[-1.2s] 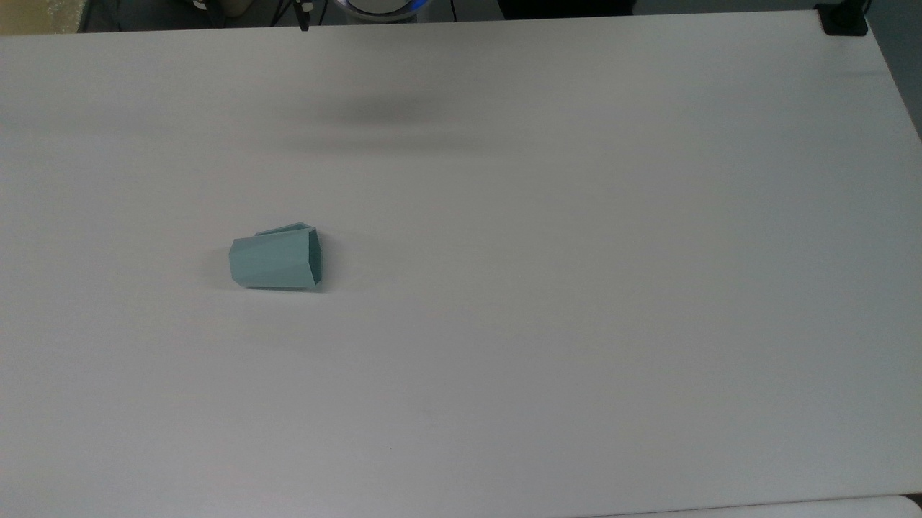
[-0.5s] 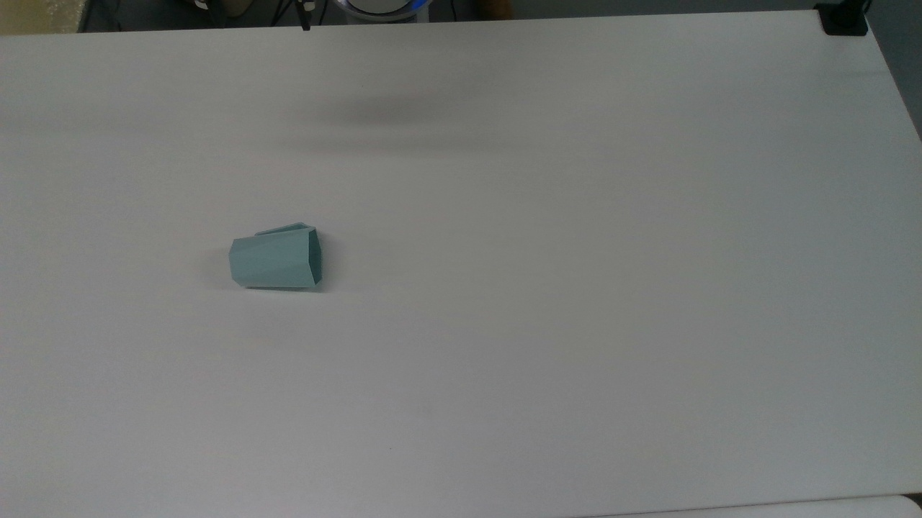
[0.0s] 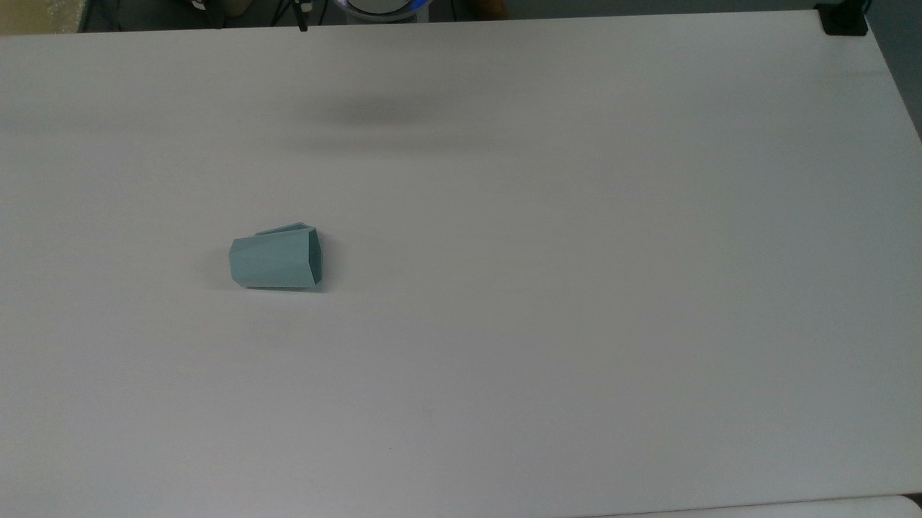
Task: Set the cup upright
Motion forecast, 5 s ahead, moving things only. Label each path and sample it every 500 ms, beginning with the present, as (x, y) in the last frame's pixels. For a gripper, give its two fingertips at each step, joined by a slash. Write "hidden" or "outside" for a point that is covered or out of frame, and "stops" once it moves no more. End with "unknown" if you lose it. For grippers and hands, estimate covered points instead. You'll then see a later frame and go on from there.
teal hexagonal cup: (277, 258) (277, 258) (277, 258) (277, 258) (277, 258) (277, 258) (277, 258) (276, 262) (276, 265) (271, 205) (344, 155)
black robot gripper: (220, 27)/(304, 30) (251, 49)/(336, 53) (310, 113)/(391, 130) (342, 185)/(405, 217) (324, 217)/(374, 251) (286, 230)/(332, 263) (267, 238)/(310, 265) (263, 249)/(282, 262) (261, 252)/(270, 259) (240, 192)/(252, 198) (307, 151)/(323, 157)

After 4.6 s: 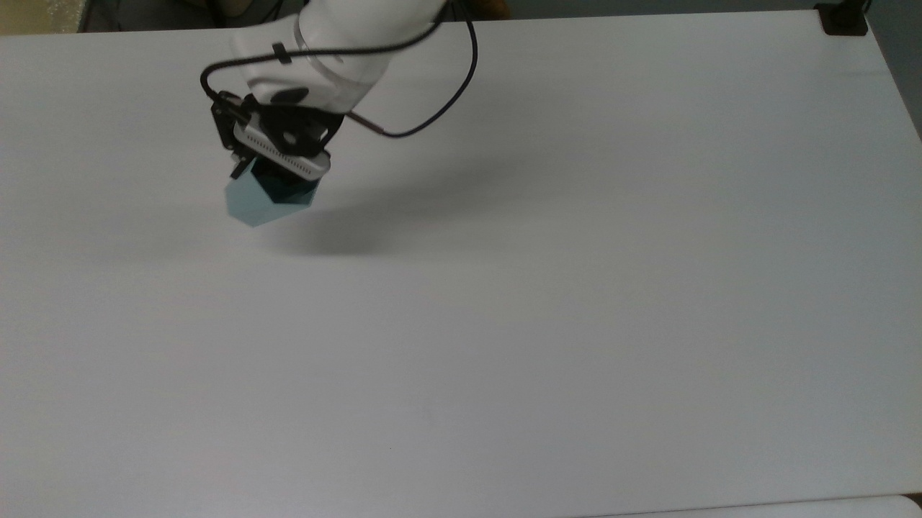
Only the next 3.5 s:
teal hexagonal cup: (269, 189) (365, 145) (379, 151) (375, 168) (374, 182) stops
black robot gripper: (235, 176)/(248, 181) (328, 144)/(345, 150) (348, 151)/(364, 156) (346, 168)/(362, 174) (345, 182)/(361, 188) (338, 179)/(365, 189) (309, 140)/(369, 158) (288, 95)/(364, 109)

